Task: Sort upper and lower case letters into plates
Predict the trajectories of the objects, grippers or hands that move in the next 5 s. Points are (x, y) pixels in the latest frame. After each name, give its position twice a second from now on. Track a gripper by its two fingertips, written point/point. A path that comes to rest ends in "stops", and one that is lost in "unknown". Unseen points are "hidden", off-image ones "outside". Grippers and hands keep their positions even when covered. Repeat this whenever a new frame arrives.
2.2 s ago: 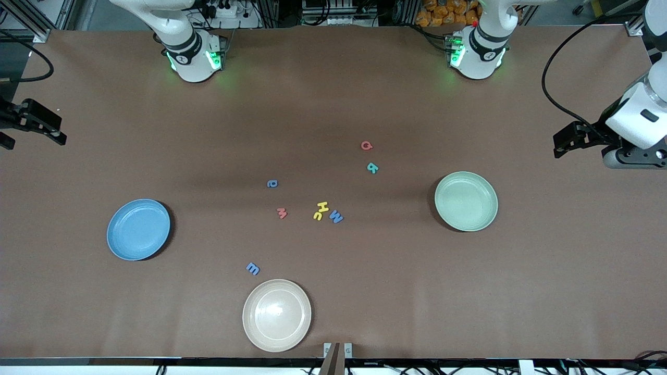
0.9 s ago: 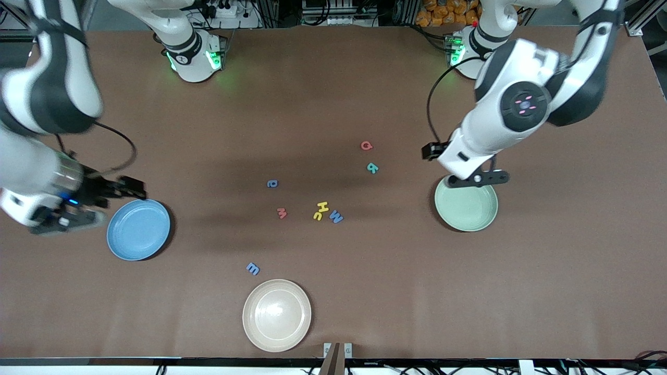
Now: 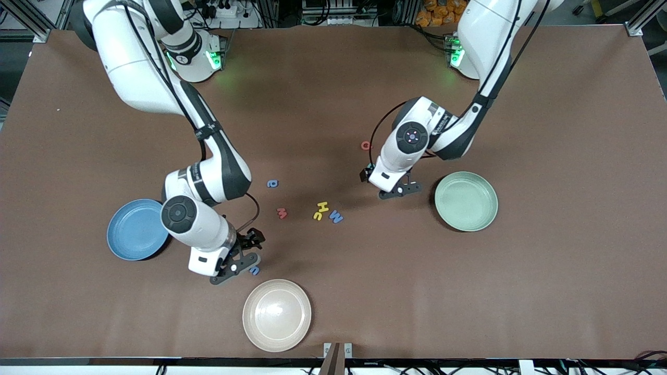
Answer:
blue letter m: (252, 269) hidden hidden hidden hidden hidden hidden hidden (133, 236) stops
robot's left gripper: (367, 180)/(393, 174) (356, 176)/(380, 169) (362, 176)/(380, 170) (366, 175)/(375, 172) (368, 176)/(375, 174) (377, 178)/(384, 176) (427, 192)/(435, 191) (451, 199)/(464, 198) (394, 187)/(420, 180) (356, 172)/(378, 161) (353, 161)/(373, 147)
robot's right gripper: (232, 263)/(259, 247) (243, 275)/(264, 255) (240, 277)/(261, 256) (242, 279)/(262, 261) (251, 276)/(259, 269) (242, 275)/(248, 269) (191, 259)/(198, 253) (131, 241)/(139, 236) (116, 237)/(130, 228) (115, 241)/(141, 223) (165, 232)/(191, 219)

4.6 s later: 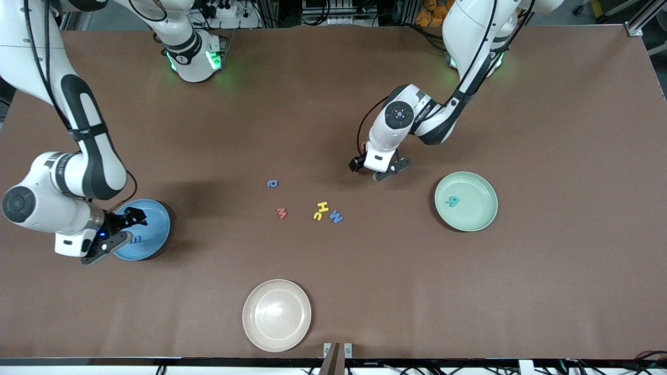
red letter Q: (366, 146) hidden hidden hidden hidden hidden hidden hidden hidden hidden (453, 189)
robot's left gripper: (356, 170)/(377, 159) (352, 159)/(371, 146) (352, 155)/(370, 143) (357, 154)/(366, 147) (363, 156)/(371, 151) (415, 180)/(424, 176) (451, 191)/(463, 188) (432, 194)/(457, 188) (370, 198)/(394, 186) (339, 206)/(363, 193) (327, 210)/(354, 215)
robot's right gripper: (120, 240)/(146, 223) (174, 230)/(201, 218) (234, 215)/(261, 207) (260, 213)/(287, 207) (266, 216)/(292, 209) (271, 215)/(290, 211) (277, 215)/(285, 213) (217, 236)/(225, 234) (148, 237)/(156, 234) (123, 238)/(147, 227) (156, 238)/(185, 231)

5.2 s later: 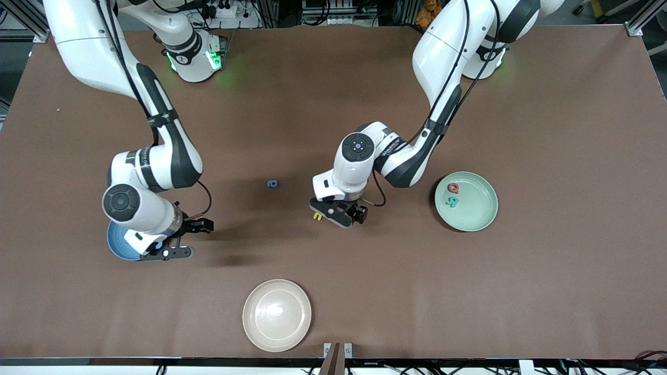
robot's left gripper: (327, 208)/(351, 222) (330, 208)/(348, 227) (326, 209)/(343, 228) (328, 212)/(343, 229) (332, 215)/(346, 231) (332, 219)/(340, 227) (334, 218)/(342, 226) (378, 209)/(388, 216) (451, 195)/(461, 203) (472, 191)/(487, 204) (426, 184)/(449, 198)
robot's right gripper: (177, 233)/(207, 230) (190, 220)/(218, 221) (186, 215)/(214, 217) (186, 215)/(214, 218) (187, 215)/(215, 218) (187, 215)/(215, 218) (190, 216)/(218, 218) (216, 214)/(243, 218) (276, 214)/(303, 217) (300, 216)/(326, 222) (300, 213)/(326, 219)

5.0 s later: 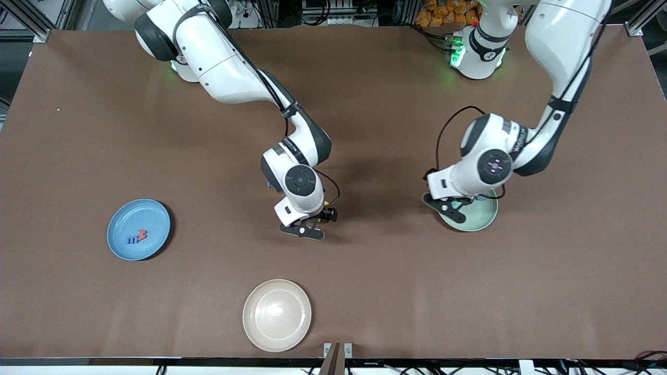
robot's left gripper: (431, 185)/(454, 199) (396, 180)/(421, 190) (387, 180)/(412, 189) (357, 181)/(383, 188) (325, 192)/(349, 204) (312, 197)/(333, 206) (316, 202)/(330, 208) (318, 204)/(327, 208) (323, 209)/(332, 212) (374, 209)/(384, 214) (455, 198)/(465, 205)
robot's right gripper: (301, 213)/(327, 219) (304, 215)/(323, 219) (311, 218)/(318, 220) (269, 234)/(277, 236) (176, 237)/(184, 236) (126, 225)/(134, 223) (125, 226)/(153, 219) (165, 220)/(194, 216) (212, 212)/(239, 209) (242, 196)/(268, 196) (255, 184)/(281, 184)

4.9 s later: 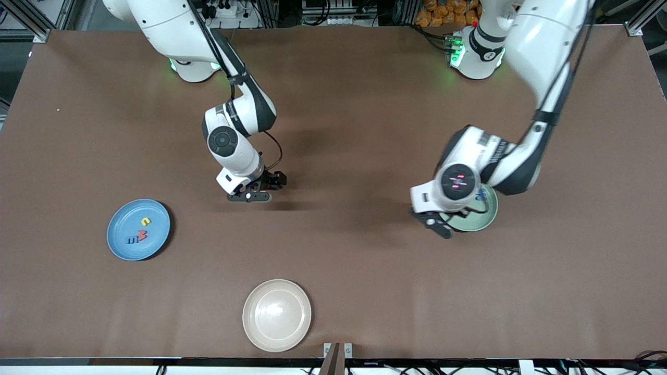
robot's left gripper: (436, 202)/(445, 208) (466, 194)/(475, 199) (463, 193)/(478, 203) (486, 204)/(521, 210) (546, 186)/(590, 187) (550, 172)/(595, 172) (553, 163)/(599, 162) (546, 150)/(592, 148) (542, 142)/(587, 141) (538, 140)/(583, 139) (529, 139)/(572, 139)
robot's right gripper: (254, 186)/(279, 186) (257, 183)/(282, 183) (258, 184)/(282, 185) (266, 186)/(277, 186) (232, 207)/(243, 208) (146, 224)/(158, 222) (127, 229)/(151, 224) (126, 225)/(157, 219) (110, 195)/(146, 189) (54, 149)/(99, 143) (40, 150)/(87, 143)

